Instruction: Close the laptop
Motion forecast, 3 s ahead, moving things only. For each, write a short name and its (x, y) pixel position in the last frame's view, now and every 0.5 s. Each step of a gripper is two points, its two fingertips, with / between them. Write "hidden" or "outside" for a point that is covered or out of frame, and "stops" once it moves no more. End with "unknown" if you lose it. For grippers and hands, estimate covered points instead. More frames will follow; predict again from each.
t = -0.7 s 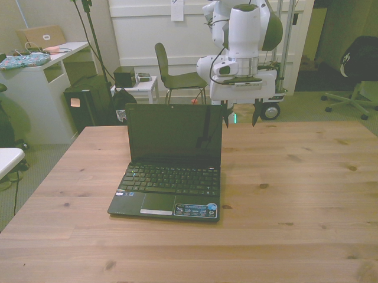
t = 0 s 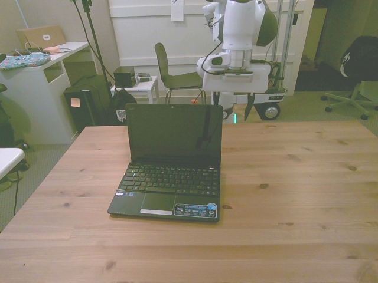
black laptop: (169, 162) (169, 162) (169, 162) (169, 162) (169, 163) (167, 177) (166, 191)
gripper: (213, 117)/(237, 118) (178, 113)/(202, 116) (180, 108)/(204, 111) (173, 106)/(189, 109) (162, 119)/(170, 120) (143, 143)/(144, 143) (140, 184)/(141, 184)

